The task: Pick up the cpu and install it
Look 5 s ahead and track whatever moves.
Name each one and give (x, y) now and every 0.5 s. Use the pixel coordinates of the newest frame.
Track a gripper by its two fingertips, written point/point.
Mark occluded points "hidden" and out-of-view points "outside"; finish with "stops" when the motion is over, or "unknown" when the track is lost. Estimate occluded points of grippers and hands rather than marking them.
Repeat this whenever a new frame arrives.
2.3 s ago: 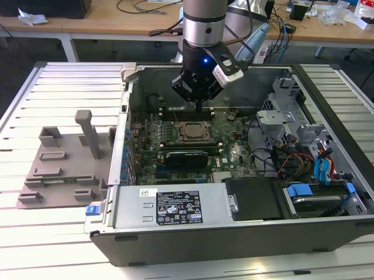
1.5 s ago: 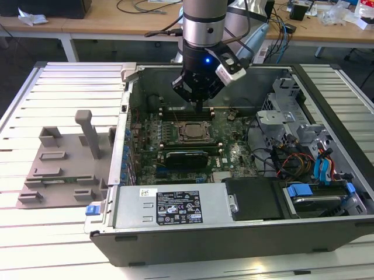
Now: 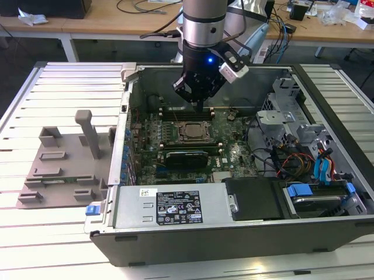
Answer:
gripper: (198, 118)/(197, 118) (197, 118)/(197, 118) (197, 118)/(197, 118) (197, 119)/(197, 119) (197, 119)/(197, 119) (197, 119)/(197, 119) (196, 119)/(196, 119) (193, 119)/(193, 119) (192, 119)/(191, 119) (190, 119)/(190, 119) (189, 119)/(188, 119)

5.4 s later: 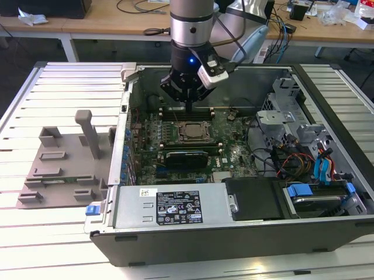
gripper: (188, 119)/(187, 119) (184, 119)/(184, 119) (181, 119)/(181, 119) (179, 117)/(179, 117) (177, 117)/(177, 117) (174, 117)/(173, 117) (168, 116)/(168, 116) (165, 115)/(165, 115) (165, 114)/(165, 114) (168, 114)/(167, 114) (171, 114)/(170, 114)

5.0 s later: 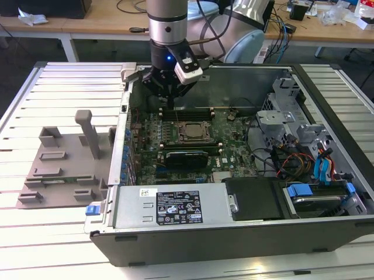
thin metal CPU socket lever: (176, 114) (178, 114) (183, 115) (190, 117) stops
gripper: (171, 114)/(170, 114) (174, 114)/(173, 114) (177, 114)/(177, 114) (179, 114)/(179, 114) (179, 114)/(179, 114) (179, 115)/(179, 115) (179, 115)/(179, 115) (179, 116)/(179, 116) (179, 116)/(179, 116) (179, 120)/(179, 120) (180, 120)/(180, 120)

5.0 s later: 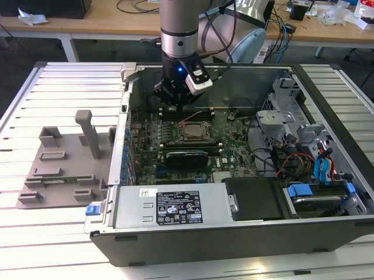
gripper: (180, 120)/(180, 120) (182, 120)/(182, 120) (183, 121)/(183, 121) (185, 122)/(185, 122) (187, 122)/(186, 122) (189, 123)/(189, 123) (193, 124)/(193, 124) (196, 126)/(196, 126) stops

